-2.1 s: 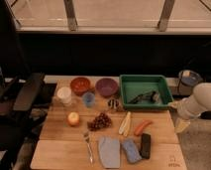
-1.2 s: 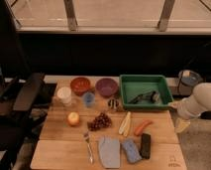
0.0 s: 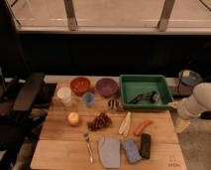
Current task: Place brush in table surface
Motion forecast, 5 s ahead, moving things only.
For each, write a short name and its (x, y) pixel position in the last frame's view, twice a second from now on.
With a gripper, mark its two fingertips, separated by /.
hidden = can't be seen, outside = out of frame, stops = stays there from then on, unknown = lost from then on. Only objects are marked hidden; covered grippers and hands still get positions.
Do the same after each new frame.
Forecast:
robot's right gripper: (175, 131)/(168, 107) (175, 131)/(168, 107) (175, 131)/(168, 107) (175, 129)/(169, 105) (171, 110)/(165, 87) (157, 99)/(151, 78) (148, 97)/(141, 77) stops

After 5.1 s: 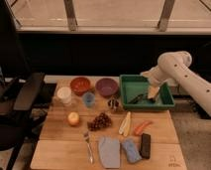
black dish brush: (146, 98) (146, 98) (146, 98) (146, 98) (146, 98) (147, 98) (146, 98) (144, 97) (145, 95) (138, 89) (132, 89)
robot's right gripper: (148, 97)/(141, 77) (147, 97)/(140, 77) (142, 94)/(134, 76) (142, 99)/(136, 81) (140, 100)/(134, 82) (140, 103)/(135, 86) (139, 102)/(135, 91) (137, 98)/(136, 97) (138, 94)/(137, 93) (139, 85)/(139, 84) (147, 84)/(146, 82)

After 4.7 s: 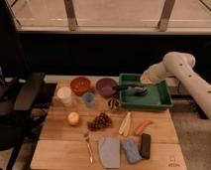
robot's right gripper: (141, 82)/(141, 81) (148, 87)/(147, 82) (148, 90)/(146, 81) (146, 89)/(143, 81) (137, 91)/(134, 83) (136, 87)/(135, 84) (138, 93)/(134, 79) (140, 96)/(135, 77) (139, 97)/(134, 79) (133, 99)/(128, 81) (129, 98)/(125, 87)

